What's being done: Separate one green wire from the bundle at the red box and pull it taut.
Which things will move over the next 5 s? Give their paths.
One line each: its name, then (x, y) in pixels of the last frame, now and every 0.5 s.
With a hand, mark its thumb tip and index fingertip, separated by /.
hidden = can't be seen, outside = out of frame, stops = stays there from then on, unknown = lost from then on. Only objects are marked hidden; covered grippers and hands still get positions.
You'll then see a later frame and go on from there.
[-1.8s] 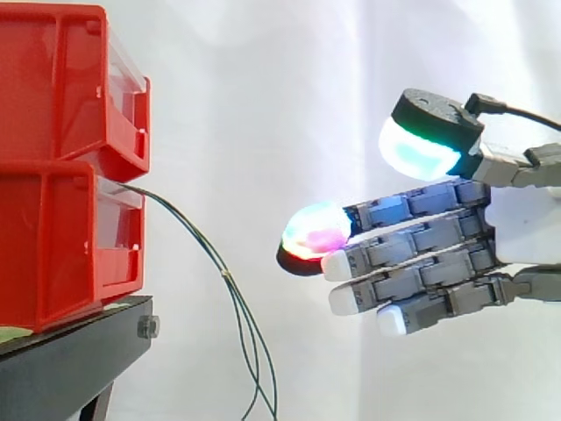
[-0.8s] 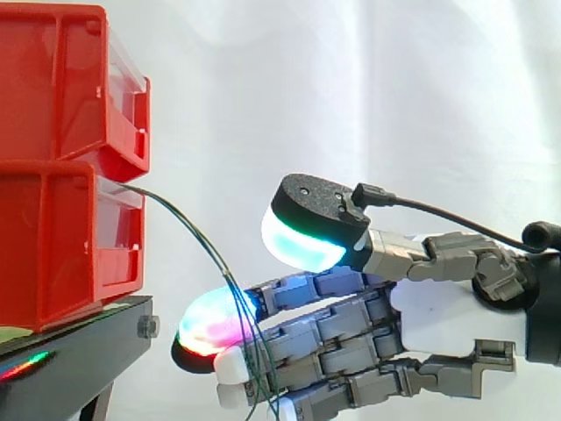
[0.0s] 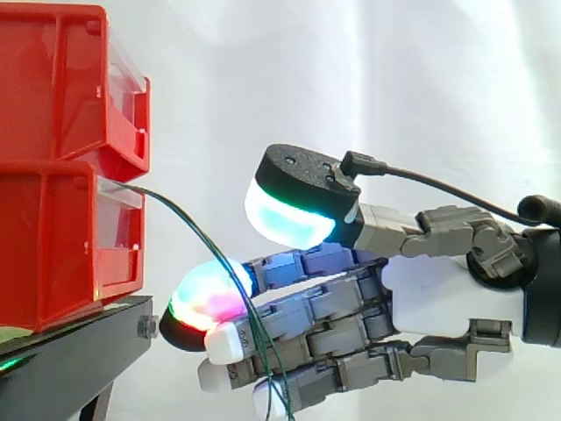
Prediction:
green wire: (240, 284) (243, 282) (249, 280) (258, 276) (265, 277) (293, 254) (317, 232) (322, 228) (324, 229) stops
green wire: (238, 285) (241, 284) (246, 283) (254, 281) (262, 282) (285, 258) (305, 233) (312, 227) (314, 228) stops
green wire: (238, 284) (242, 283) (248, 283) (256, 280) (262, 280) (288, 257) (304, 239) (308, 238) (313, 239) (319, 239) (317, 242)
five-fingered robot hand: (256, 217)/(185, 285) (252, 249)/(199, 292) (248, 243)/(202, 280) (239, 239)/(202, 259) (244, 248)/(216, 259) (262, 217)/(238, 234) (270, 192)/(249, 204) (270, 190)/(253, 198) (271, 189)/(259, 200) (272, 189)/(266, 203) (275, 187)/(270, 208)

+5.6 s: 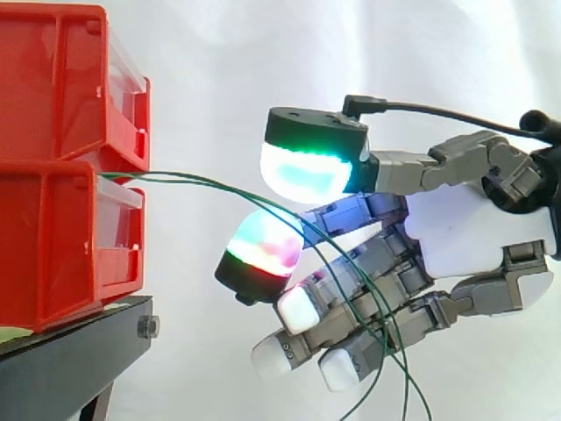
green wire: (323, 235) (349, 214) (375, 194) (373, 196) (363, 203) (360, 205) (367, 198) (374, 191) (376, 191) (373, 197) (371, 208)
green wire: (314, 230) (333, 205) (351, 181) (351, 184) (346, 193) (343, 194) (344, 184) (346, 174) (345, 174) (342, 179) (338, 185)
green wire: (314, 246) (336, 228) (358, 210) (354, 209) (345, 213) (334, 216) (323, 219) (311, 222) (307, 228) (309, 235) (315, 244)
five-fingered robot hand: (279, 185)/(274, 215) (287, 166)/(284, 193) (295, 147)/(294, 170) (302, 155)/(300, 173) (308, 170)/(305, 183) (311, 172)/(306, 184) (307, 155)/(302, 174) (303, 138)/(297, 164) (301, 134)/(296, 163) (300, 139)/(297, 169) (301, 157)/(298, 173)

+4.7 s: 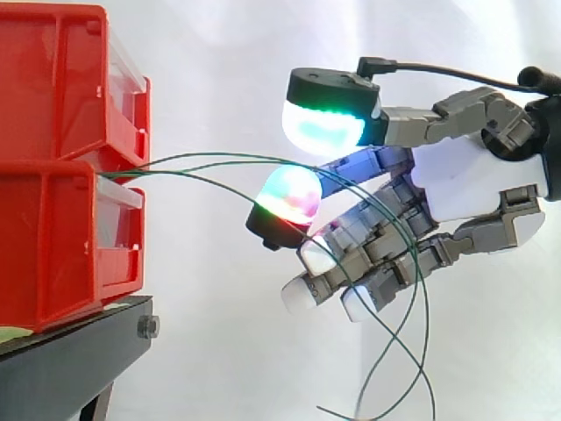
green wire: (373, 199) (367, 207) (356, 194) (362, 191) (360, 193) (361, 189) (369, 196) (368, 194) (378, 186) stops
green wire: (341, 182) (338, 186) (342, 185) (348, 184) (347, 185) (349, 184) (348, 183) (348, 182) (357, 176) stops
green wire: (309, 239) (317, 243) (323, 230) (336, 228) (336, 225) (335, 225) (334, 223) (336, 221) (370, 200) (382, 189) (367, 193)
five-fingered robot hand: (300, 141)/(298, 171) (302, 162)/(299, 174) (307, 163)/(302, 173) (313, 161)/(304, 172) (306, 161)/(305, 173) (310, 157)/(306, 173) (301, 153)/(306, 174) (305, 155)/(306, 171) (307, 142)/(306, 164) (306, 138)/(305, 160) (304, 141)/(304, 159)

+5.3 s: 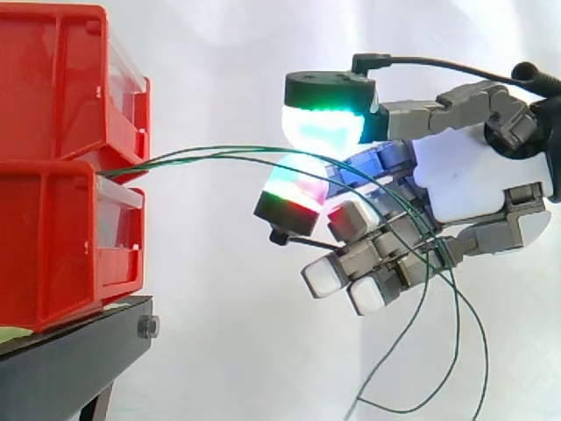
green wire: (380, 184) (373, 185) (369, 192) (368, 196) (369, 195) (370, 190) (387, 189) (402, 192) (416, 194) (413, 202) (404, 208)
green wire: (354, 172) (351, 172) (352, 183) (351, 185) (352, 185) (356, 183) (373, 185) (375, 184) (373, 183) (370, 195) (357, 211)
green wire: (359, 195) (346, 204) (348, 214) (349, 214) (359, 206) (365, 199) (385, 193) (396, 185) (404, 176) (401, 191) (382, 211)
five-fingered robot hand: (302, 143)/(303, 158) (310, 146)/(310, 159) (318, 145)/(314, 166) (320, 158)/(315, 167) (310, 154)/(313, 167) (319, 152)/(313, 165) (323, 158)/(316, 163) (323, 161)/(317, 165) (322, 163)/(318, 169) (320, 171)/(317, 179) (319, 179)/(315, 187)

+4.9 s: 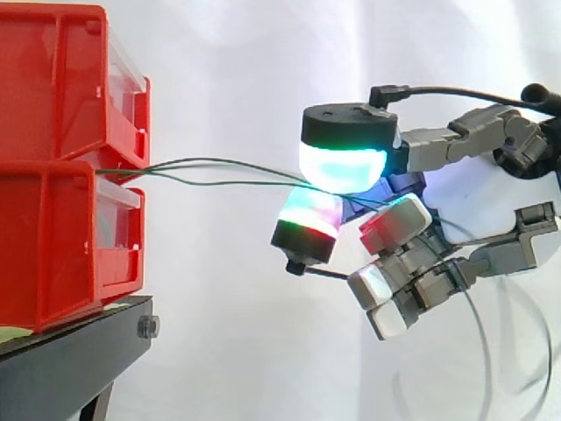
green wire: (408, 209) (388, 207) (369, 205) (366, 199) (366, 193) (366, 186) (362, 179) (355, 168) (339, 160) (338, 202) (335, 181)
green wire: (368, 207) (312, 228) (256, 249) (238, 254) (230, 254) (223, 254) stops
green wire: (397, 207) (324, 229) (251, 251) (237, 256) stops
five-fingered robot hand: (319, 179)/(316, 188) (318, 178)/(312, 186) (317, 177)/(308, 185) (314, 170)/(308, 183) (311, 162)/(308, 182) (308, 154)/(308, 180) (306, 145)/(306, 172) (303, 135)/(303, 160) (300, 136)/(302, 156) (310, 182)/(312, 208) (302, 158)/(304, 181)

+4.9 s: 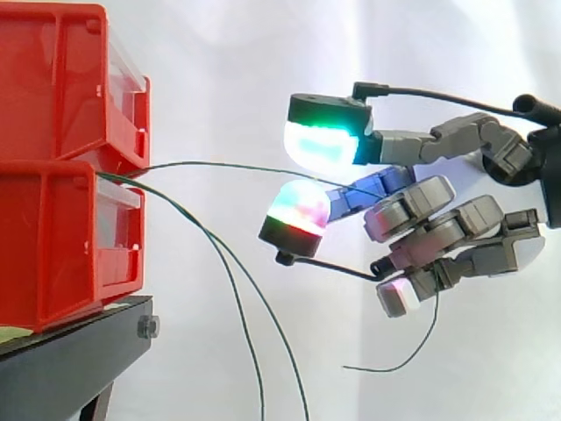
green wire: (336, 184) (334, 168) (332, 167) (334, 169) (332, 176) (330, 208) (328, 240) (327, 259) stops
five-fingered robot hand: (303, 160)/(304, 185) (299, 153)/(302, 165) (301, 150)/(302, 164) (303, 153)/(303, 167) (305, 161)/(306, 172) (315, 197)/(315, 206) (325, 234)/(325, 241) (330, 255)/(330, 261) stops

